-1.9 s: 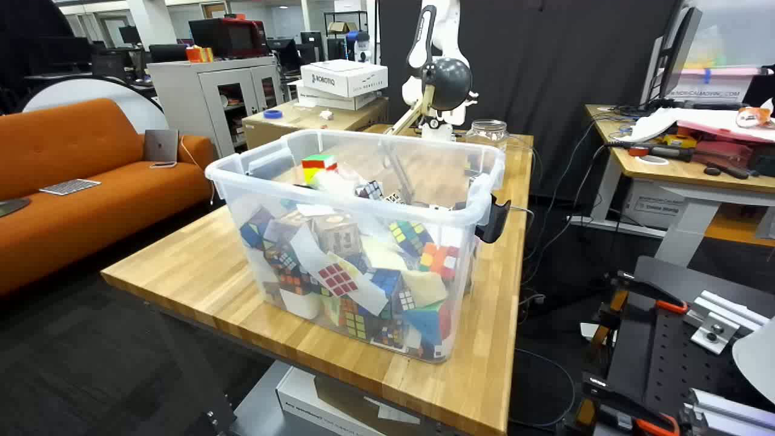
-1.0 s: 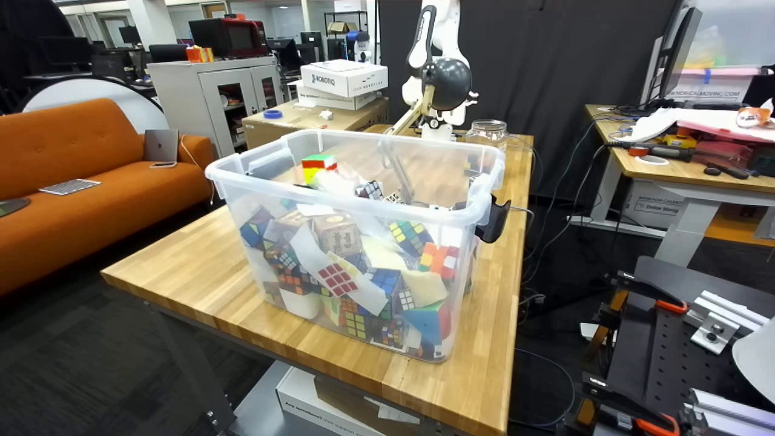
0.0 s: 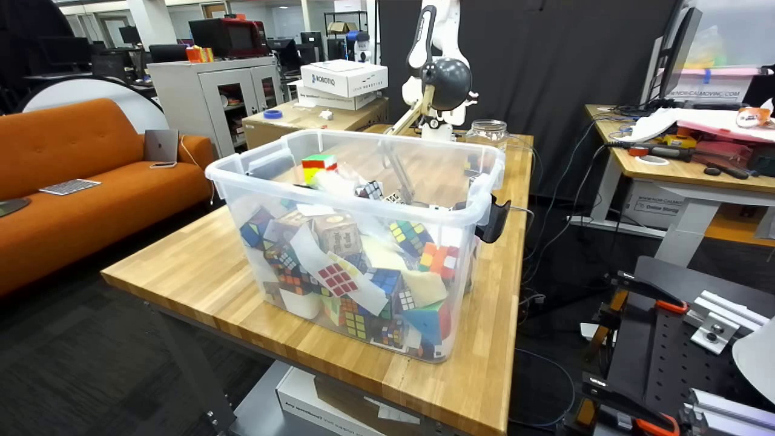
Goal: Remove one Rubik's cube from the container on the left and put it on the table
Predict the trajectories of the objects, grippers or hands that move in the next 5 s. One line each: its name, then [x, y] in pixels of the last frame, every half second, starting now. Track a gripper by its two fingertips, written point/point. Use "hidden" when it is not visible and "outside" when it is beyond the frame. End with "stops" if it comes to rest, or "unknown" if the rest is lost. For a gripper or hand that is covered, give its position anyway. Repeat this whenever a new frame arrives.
gripper: [530, 9]/outside [530, 9]/outside [518, 17]/outside [466, 62]/[425, 60] [457, 64]/[416, 63] [452, 76]/[412, 80] [421, 126]/[383, 141] [406, 136]/[367, 150] [407, 136]/[367, 150] [421, 150]/[377, 162] [425, 180]/[381, 196]

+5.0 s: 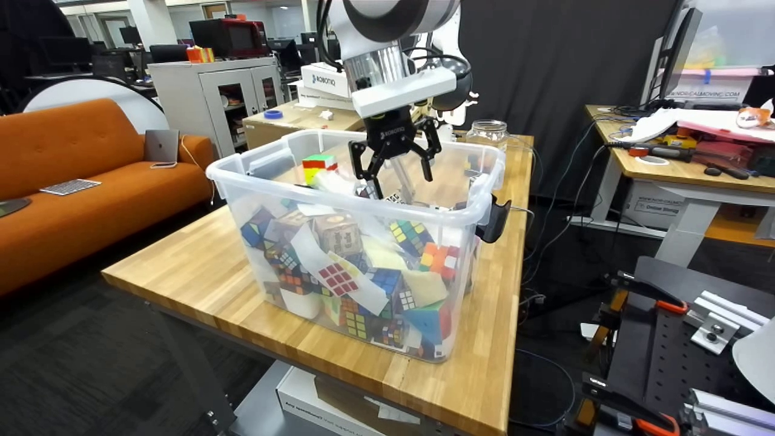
gripper: [425, 180]/[381, 196] [425, 180]/[381, 196] [421, 193]/[378, 211] [428, 198]/[389, 221] [433, 197]/[395, 223] [430, 204]/[393, 231] [425, 209]/[388, 236] [431, 208]/[396, 236] stops

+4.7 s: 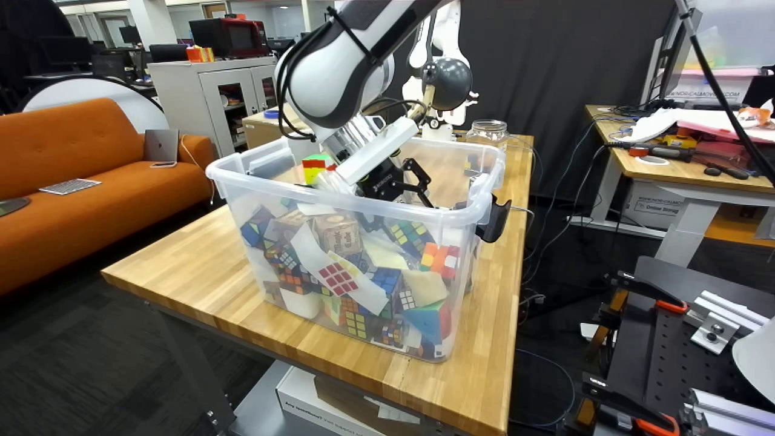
black Rubik's cube with multicolored stickers: [411, 236] [412, 236] [413, 236] [398, 210] [387, 157] [414, 106] [443, 88] [455, 91] [464, 103] [473, 119] [481, 135]
gripper: [428, 210]/[395, 239] [429, 212]/[395, 241] [425, 224]/[403, 243] [414, 208]/[390, 226] [393, 155]/[363, 163] [434, 90]/[400, 89] [451, 84]/[417, 81] [459, 85]/[426, 82] [491, 108]/[463, 104] [490, 113]/[463, 109] [495, 129]/[468, 125]

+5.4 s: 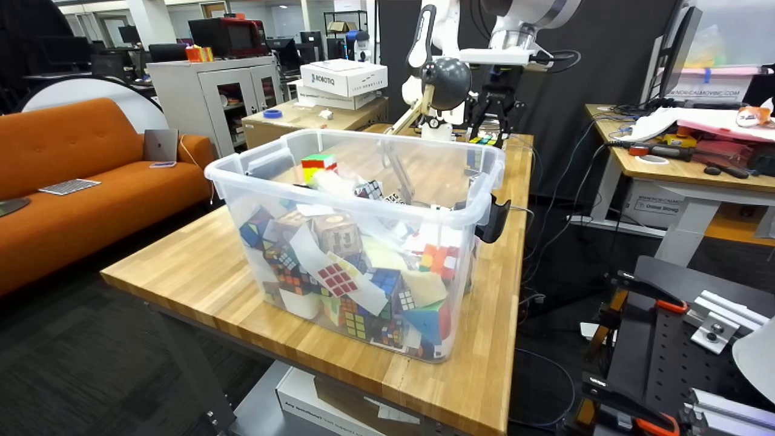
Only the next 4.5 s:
black Rubik's cube with multicolored stickers: [482, 155] [482, 159] [482, 168] [483, 191] [478, 207] [480, 222] stops
gripper: [497, 150]/[474, 146] [494, 153]/[471, 148] [501, 166]/[480, 161] [495, 190]/[477, 185] [487, 203]/[471, 198] [492, 213]/[477, 207] [494, 211]/[480, 206] [496, 211]/[479, 204] [490, 199]/[467, 191] [509, 166]/[478, 158]

